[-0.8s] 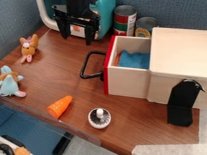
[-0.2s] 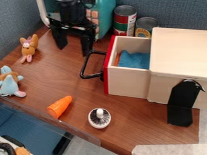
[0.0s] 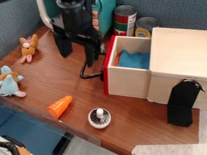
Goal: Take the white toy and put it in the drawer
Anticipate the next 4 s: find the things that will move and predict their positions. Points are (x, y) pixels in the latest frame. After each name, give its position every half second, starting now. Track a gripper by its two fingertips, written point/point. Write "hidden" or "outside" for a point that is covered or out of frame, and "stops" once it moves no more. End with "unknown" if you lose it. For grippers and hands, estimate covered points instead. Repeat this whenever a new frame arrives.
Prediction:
white toy mushroom: (100, 118) (100, 118) (100, 118) (99, 116) (96, 108) (126, 65) (136, 55) (133, 57) (131, 58)
black robot gripper: (65, 57)/(90, 66) (77, 90)/(101, 104) (84, 112)/(106, 128) (92, 119)/(100, 123) (91, 109)/(98, 113) (120, 68)/(127, 70) (131, 60)/(138, 61) (124, 58)/(138, 60) (120, 57)/(138, 60)

